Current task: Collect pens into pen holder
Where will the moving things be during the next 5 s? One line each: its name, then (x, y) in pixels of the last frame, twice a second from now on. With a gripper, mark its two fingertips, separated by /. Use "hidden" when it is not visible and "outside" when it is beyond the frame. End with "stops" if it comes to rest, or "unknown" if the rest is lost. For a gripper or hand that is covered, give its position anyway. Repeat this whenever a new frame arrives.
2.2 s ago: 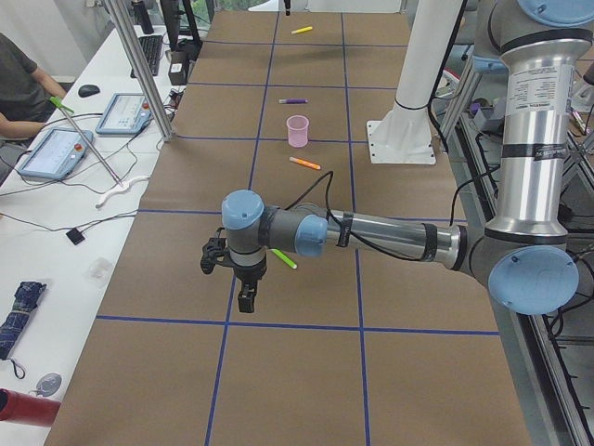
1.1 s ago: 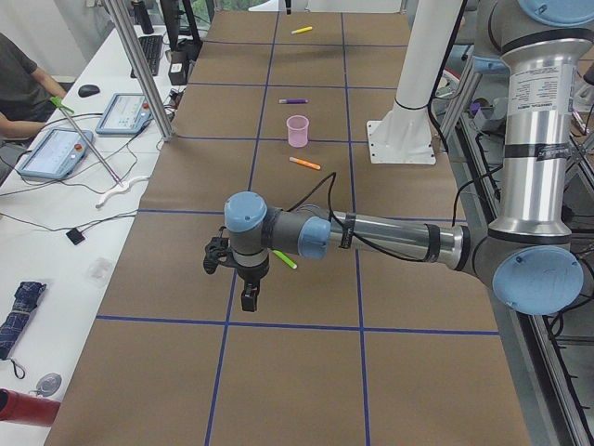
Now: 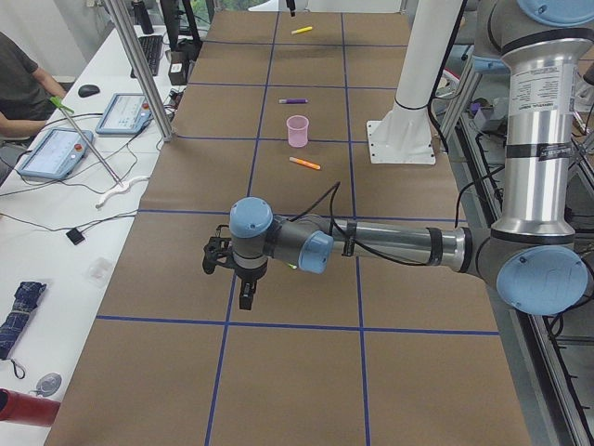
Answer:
yellow pen: (302, 30) (302, 30) (302, 30) (302, 30) (302, 30) (302, 30) (302, 30) (302, 30) (287, 39) (271, 49) (259, 60)
robot's right gripper: (293, 17)/(289, 8) (296, 25)/(291, 19) (300, 28)/(296, 20) (300, 29)/(295, 22) (300, 32)/(296, 25) (301, 34)/(297, 28) (302, 34)/(299, 29) (300, 33)/(299, 31) (286, 28)/(285, 27) (267, 35)/(267, 34) (255, 61)/(255, 60)

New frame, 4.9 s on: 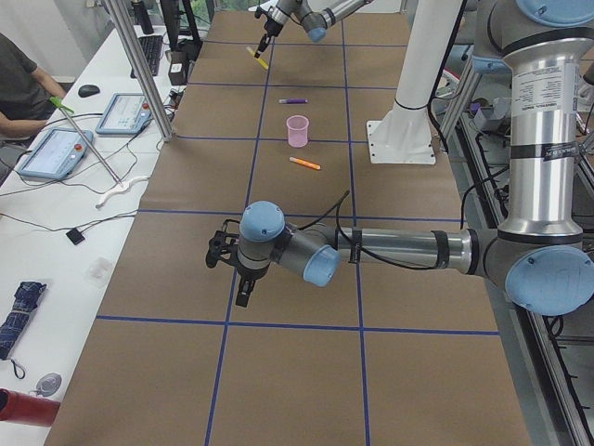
yellow pen: (257, 58) (268, 73) (278, 87) (287, 102) (292, 116) (297, 128) stops
robot's left gripper: (243, 300)/(253, 270) (242, 304)/(251, 274) (240, 302)/(250, 272) (240, 301)/(249, 271) (240, 300)/(250, 270) (239, 275)/(249, 249) (259, 255)/(270, 235) (261, 257)/(277, 244) (261, 251)/(277, 240) (266, 257)/(281, 247) (267, 260)/(281, 250)
robot's right gripper: (256, 57)/(256, 56) (259, 74)/(259, 74) (276, 91)/(276, 91) (286, 102)/(286, 101) (289, 105)/(289, 104) (290, 96)/(290, 93) (279, 81)/(280, 76) (278, 70)/(278, 64) stops

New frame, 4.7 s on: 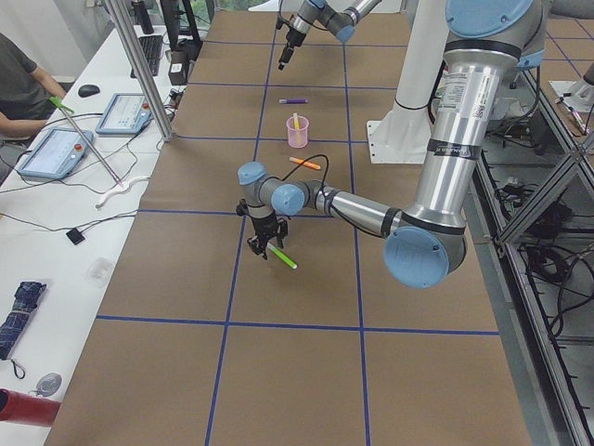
green pen: (281, 256) (281, 256) (281, 256) (281, 256) (281, 256) (282, 236) (283, 181) (284, 126) (286, 119) stops
robot's left gripper: (267, 259)/(281, 249) (268, 259)/(281, 250) (269, 258)/(281, 250) (271, 258)/(282, 250) (275, 257)/(280, 253) (277, 248)/(281, 245) (269, 185)/(273, 183) (279, 127)/(283, 125) (282, 106)/(285, 105) (285, 105)/(288, 104) (287, 109)/(290, 107)

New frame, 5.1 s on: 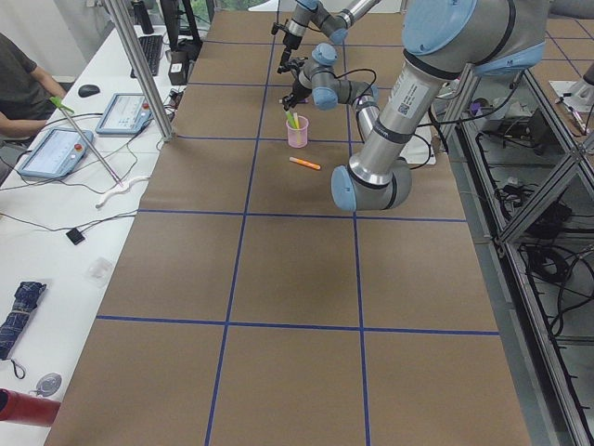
green pen: (291, 118) (294, 123) (297, 127) stops
robot's left gripper: (287, 109)/(290, 108) (281, 113)/(296, 105) (274, 122)/(287, 111) (273, 125)/(286, 114) (274, 130)/(286, 119) (275, 133)/(287, 122) stops
robot's right gripper: (278, 74)/(281, 68) (281, 79)/(283, 73) (283, 88)/(285, 81) (285, 92)/(285, 84) (292, 96)/(292, 89) (296, 97)/(294, 86) (295, 100)/(292, 89) (294, 102)/(292, 93) (292, 104)/(291, 95) (291, 106)/(291, 98) (289, 107)/(289, 101)

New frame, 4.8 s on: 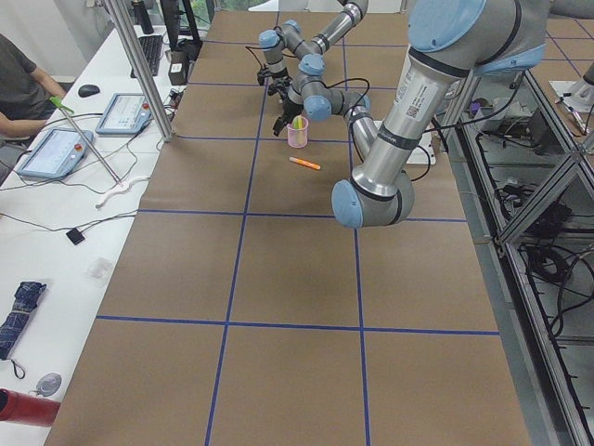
purple pen: hidden hidden hidden hidden (288, 93) (289, 99) (294, 107) (294, 113) hidden hidden hidden
robot's left gripper: (276, 135)/(288, 124) (276, 136)/(288, 124) (276, 135)/(289, 124) (277, 141)/(291, 130) (276, 164)/(291, 153) (273, 170)/(289, 160) (272, 171)/(288, 160) (272, 171)/(288, 160) (274, 167)/(288, 156) (286, 160)/(298, 148) (294, 162)/(305, 150)
robot's right gripper: (289, 107)/(290, 101) (289, 103)/(289, 101) (288, 100)/(289, 98) (287, 95)/(287, 93) (284, 95)/(285, 94) (285, 99)/(286, 97) (291, 107)/(292, 105) (290, 111)/(291, 109) (286, 107)/(288, 103) (283, 85)/(285, 78) (283, 74)/(283, 66)

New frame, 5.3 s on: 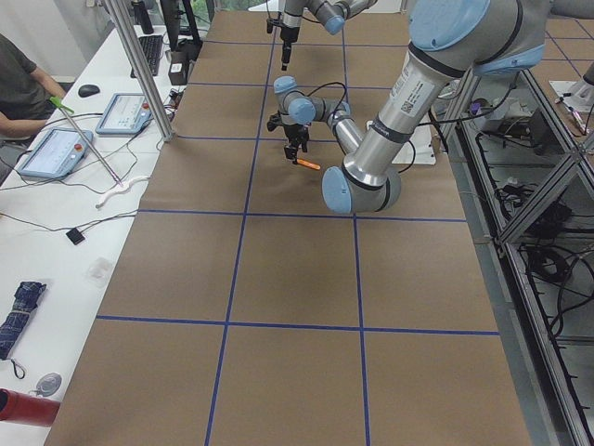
orange pen: (304, 163) (304, 163) (304, 163) (301, 153) (296, 134) (291, 116) (292, 108) (296, 113) (297, 119) (297, 126) (297, 130)
robot's left gripper: (297, 165)/(306, 154) (299, 167)/(307, 157) (302, 166)/(306, 162) (294, 152)/(296, 149) (269, 115)/(271, 113) (276, 102)/(278, 100) (292, 111)/(294, 109) (292, 110)/(295, 109) (290, 108)/(293, 105) (278, 108)/(290, 98) (254, 153)/(268, 140)
robot's right gripper: (283, 71)/(283, 63) (283, 71)/(283, 63) (283, 72)/(283, 63) (282, 70)/(282, 61) (279, 68)/(279, 59) (276, 67)/(276, 58) (275, 67)/(276, 58) (275, 67)/(276, 58) (275, 67)/(276, 58) (274, 64)/(275, 55) (270, 51)/(269, 41)

